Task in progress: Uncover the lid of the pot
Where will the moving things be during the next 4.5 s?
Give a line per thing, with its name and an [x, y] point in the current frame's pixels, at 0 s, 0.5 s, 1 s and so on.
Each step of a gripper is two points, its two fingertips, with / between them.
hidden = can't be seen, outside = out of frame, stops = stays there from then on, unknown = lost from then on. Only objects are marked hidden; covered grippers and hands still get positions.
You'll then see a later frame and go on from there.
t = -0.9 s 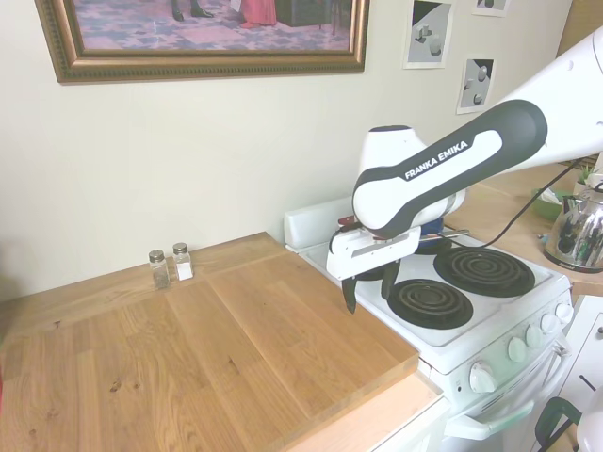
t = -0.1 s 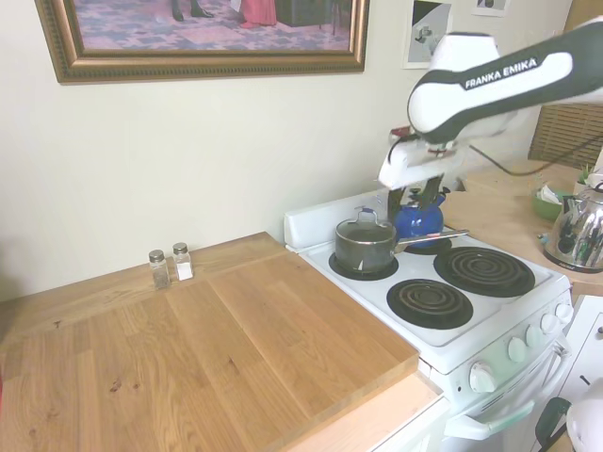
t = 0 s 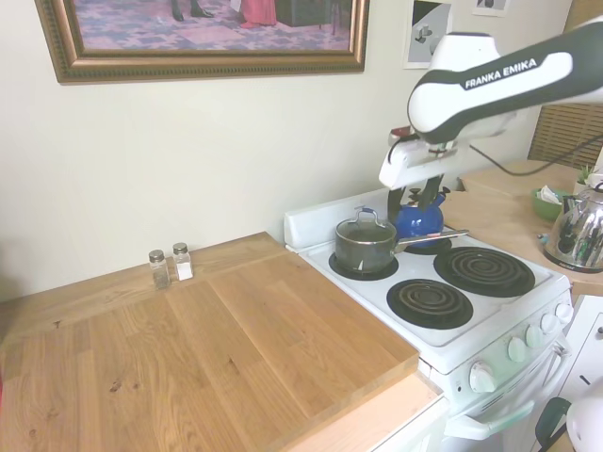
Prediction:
glass pot lid: [366, 229] [366, 229] [366, 229] [366, 229] [365, 229] [354, 230] [331, 232] [300, 275] [284, 295] [287, 294]
robot gripper: [391, 225]/[421, 212] [373, 211]/[395, 201] [360, 223]/[377, 215] [364, 219]/[373, 213] [366, 217]/[371, 213] [354, 217]/[359, 213] [331, 215]/[336, 212] [297, 258]/[303, 254] [286, 281]/[292, 278] [288, 281]/[295, 276]

